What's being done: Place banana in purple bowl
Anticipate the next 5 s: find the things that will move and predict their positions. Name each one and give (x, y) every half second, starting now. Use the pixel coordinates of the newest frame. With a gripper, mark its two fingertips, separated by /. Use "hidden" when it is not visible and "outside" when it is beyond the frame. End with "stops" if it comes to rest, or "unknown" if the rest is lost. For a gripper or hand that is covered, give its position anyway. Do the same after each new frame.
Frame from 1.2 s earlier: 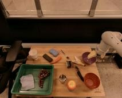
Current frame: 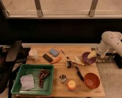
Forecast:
robot's right gripper: (89, 59)/(101, 58) (89, 59)/(101, 58) (85, 62)/(94, 55) (80, 63)/(86, 54) (80, 63)/(86, 54) (75, 64)/(78, 54) (75, 65)/(77, 55) (75, 65)/(77, 56) (75, 67)/(76, 57) (76, 68)/(77, 58) (77, 65)/(78, 55)

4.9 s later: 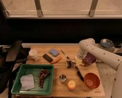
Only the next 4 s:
banana peel: (78, 62) (78, 62) (78, 62) (78, 61) (79, 59) (81, 57) (85, 53) (89, 57) (88, 58)
robot's right gripper: (77, 66)/(78, 56) (77, 66)/(79, 56) (77, 67)/(78, 57) (76, 65)/(76, 60) (76, 61)/(76, 61) (78, 56)/(78, 55) (82, 54)/(83, 52) (84, 58)/(90, 53) (84, 59)/(91, 53)

